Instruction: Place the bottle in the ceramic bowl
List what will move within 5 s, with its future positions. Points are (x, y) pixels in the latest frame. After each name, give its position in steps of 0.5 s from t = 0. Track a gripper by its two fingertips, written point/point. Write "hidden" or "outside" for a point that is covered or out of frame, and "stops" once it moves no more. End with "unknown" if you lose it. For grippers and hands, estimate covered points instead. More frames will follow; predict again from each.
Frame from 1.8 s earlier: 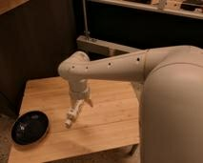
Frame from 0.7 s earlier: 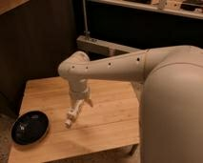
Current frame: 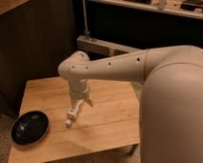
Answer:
robot's right gripper: (73, 106)/(92, 104) (73, 105)/(92, 103) (71, 101)/(89, 100) (71, 101)/(89, 102) (70, 100)/(88, 102) (70, 101)/(87, 102) (69, 103)/(86, 105) (69, 105)/(85, 107) (69, 106)/(85, 109) (68, 106)/(84, 109) (70, 107)/(83, 109)

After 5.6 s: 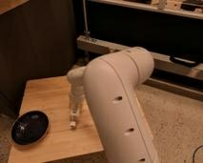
clear plastic bottle with white cap: (75, 114) (72, 108) (64, 105) (54, 106) (42, 109) (34, 111) (29, 115) (28, 118) (27, 121) (27, 123) (27, 123)
robot's right gripper: (75, 107)/(76, 107) (72, 104)/(73, 104) (64, 100)/(65, 100) (54, 101)/(56, 101) (43, 105)/(44, 105) (34, 109)/(35, 108) (27, 113)/(34, 110) (16, 120)/(37, 109) stops

